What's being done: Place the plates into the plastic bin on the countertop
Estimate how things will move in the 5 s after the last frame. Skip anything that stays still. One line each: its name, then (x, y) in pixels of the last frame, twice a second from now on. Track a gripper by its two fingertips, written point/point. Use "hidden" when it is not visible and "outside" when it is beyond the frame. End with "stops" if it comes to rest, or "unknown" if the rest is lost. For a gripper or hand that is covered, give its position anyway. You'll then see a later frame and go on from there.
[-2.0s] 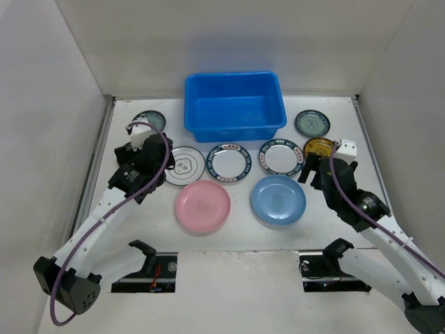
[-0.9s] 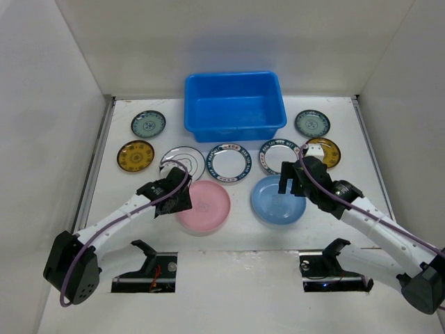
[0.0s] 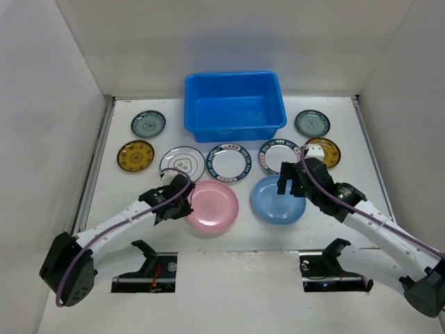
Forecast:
pink plate: (211, 206) (215, 126) (221, 111) (226, 108) stops
blue plate: (278, 200) (278, 200) (278, 200) (278, 200) (278, 200) (278, 200) (273, 199) (264, 200) (255, 167) (243, 86) (240, 107)
robot's left gripper: (186, 211)/(187, 210) (186, 135)/(187, 135) (202, 103)/(203, 102) (206, 107)/(212, 105) (208, 95)/(229, 92) (176, 95)/(204, 93) (138, 156)/(168, 151) (135, 170)/(165, 163) (138, 165)/(168, 159) (140, 175)/(169, 169) (144, 188)/(169, 178)
robot's right gripper: (279, 182)/(303, 183) (282, 183)/(306, 184) (287, 178)/(312, 182) (288, 176)/(312, 180) (293, 189)/(317, 195) (291, 201)/(308, 208) (290, 203)/(303, 208) (291, 207)/(291, 207) (281, 192)/(281, 192) (272, 94)/(272, 94) (263, 113)/(263, 113)

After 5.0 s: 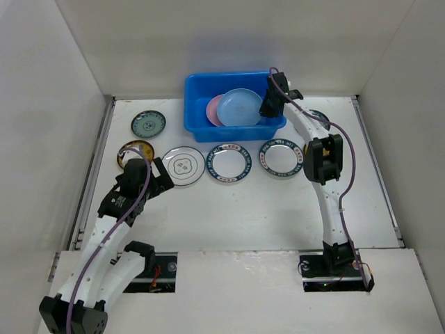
blue plate: (240, 108) (229, 109) stops
white plate with thin dark rings: (182, 166) (182, 166) (183, 165) (184, 164) (186, 162) (177, 116) (210, 108) (227, 106) stops
white plate with green lettered rim: (229, 163) (229, 163) (229, 163) (230, 163) (234, 163) (234, 163) (234, 163) (234, 163) (234, 163) (228, 162) (215, 142)
robot's left gripper: (144, 189)/(169, 179) (151, 191)/(172, 178) (163, 187)/(177, 173) (170, 177)/(176, 168) (171, 174)/(172, 173) (161, 124)/(161, 123) (200, 103)/(201, 103) (208, 106)/(217, 102) (204, 100)/(223, 95) (173, 77)/(200, 72) (152, 145)/(178, 138)
robot's right gripper: (263, 115)/(263, 115) (250, 104)/(266, 110) (262, 86)/(283, 90) (278, 134)/(299, 137) (282, 146)/(303, 150) (279, 159)/(297, 165) (268, 174)/(285, 181) (264, 178)/(282, 186) (254, 175)/(267, 183) (244, 171)/(245, 172) (231, 162)/(231, 162)

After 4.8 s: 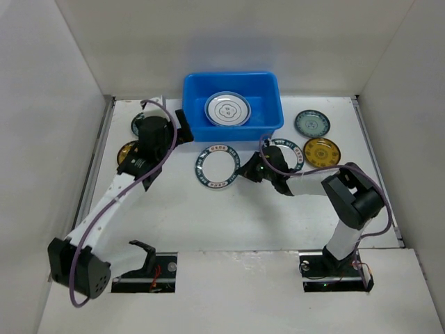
white plate with green lettered rim: (218, 166) (211, 99) (227, 90) (232, 104) (233, 109) stops
robot's left gripper: (162, 130)/(188, 125) (147, 175)/(171, 165) (157, 189)/(178, 177) (163, 187)/(183, 175) (168, 184)/(188, 172) (172, 181)/(192, 170) (177, 172)/(198, 162) (172, 169)/(192, 158) (165, 172)/(185, 160) stops
robot's right gripper: (236, 171)/(236, 171) (235, 107)/(235, 107) (244, 95)/(244, 95) (242, 99)/(249, 102) (240, 80)/(256, 87) (259, 115)/(278, 119) (261, 157)/(283, 151) (259, 171)/(274, 159) (261, 173)/(272, 162) (268, 168)/(275, 161) (273, 165)/(273, 165)

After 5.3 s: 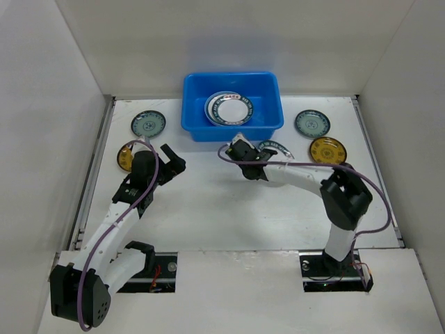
white plate with green lettered rim: (274, 154) hidden hidden (236, 105) (248, 109) stops
small yellow patterned plate: (136, 156) (136, 156) (136, 156) (136, 156) (136, 156) (136, 156) (136, 156) (137, 154) (149, 133) (183, 79) (219, 95)
robot's left gripper: (164, 172)/(183, 161) (163, 172)/(182, 160) (154, 179)/(172, 166) (147, 186)/(164, 171) (143, 187)/(160, 170) (138, 186)/(149, 165) (134, 178)/(139, 161) (132, 168)/(133, 165) (129, 158)/(130, 158) (169, 88)/(169, 88) (203, 98)/(203, 98)
robot's right gripper: (265, 165)/(265, 165) (232, 111)/(232, 111) (225, 115)/(225, 115) (227, 107)/(230, 105) (216, 111)/(232, 102) (254, 102)/(278, 98) (280, 144)/(303, 145) (296, 149)/(318, 153) (305, 154)/(325, 162) (307, 165)/(323, 176) (309, 168)/(324, 181)

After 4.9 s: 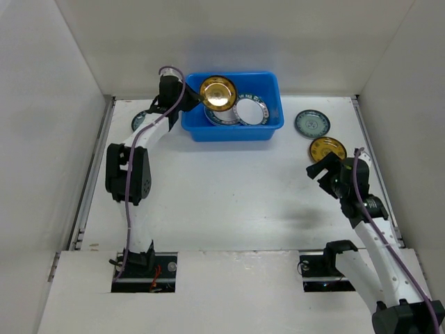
small yellow patterned plate: (218, 93) (223, 102) (226, 107) stops
small yellow patterned plate: (328, 152) (328, 152) (328, 152) (328, 152) (326, 145) (320, 137) (287, 126) (254, 116) (225, 106) stops
robot's left gripper: (202, 98)/(202, 97) (209, 102)/(210, 101) (204, 105)/(219, 96) (189, 82)/(206, 71) (174, 111)/(191, 99) (159, 138)/(177, 125) (151, 155)/(168, 140) (141, 173)/(157, 157) (140, 178)/(154, 160) (141, 150)/(147, 132) (144, 143)/(146, 130)
robot's right gripper: (308, 168)/(324, 180) (320, 175)/(331, 192) (336, 175)/(340, 193) (334, 164)/(336, 177) (333, 163)/(333, 163) (327, 145)/(327, 145) (277, 91)/(277, 91) (247, 106)/(248, 107) (243, 105)/(255, 113) (287, 99)/(298, 109) (304, 124)/(315, 134)

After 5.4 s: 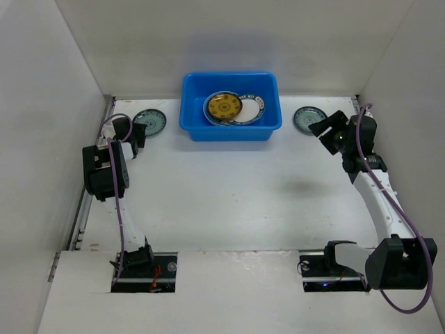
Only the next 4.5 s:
small teal patterned plate: (149, 122) (147, 118) (185, 53) (219, 91) (231, 106) (224, 104) stops
small teal patterned plate: (311, 120) (311, 120) (311, 120) (311, 120) (311, 120) (311, 120) (311, 119) (310, 116) (309, 105) (267, 70)
robot's left gripper: (144, 135)/(145, 126) (141, 129)/(141, 128) (170, 63)/(170, 62) (214, 99)/(214, 98) (213, 106)/(218, 104) (195, 75)/(216, 72) (158, 68)/(183, 62) (150, 117)/(173, 109) (142, 146)/(165, 136) (140, 157)/(162, 146)
robot's right gripper: (310, 126)/(320, 137) (311, 126)/(321, 137) (316, 129)/(325, 141) (317, 136)/(326, 148) (322, 144)/(331, 156) (313, 145)/(318, 158) (313, 137)/(314, 149) (314, 125)/(313, 132) (311, 125)/(311, 125) (281, 66)/(281, 66)

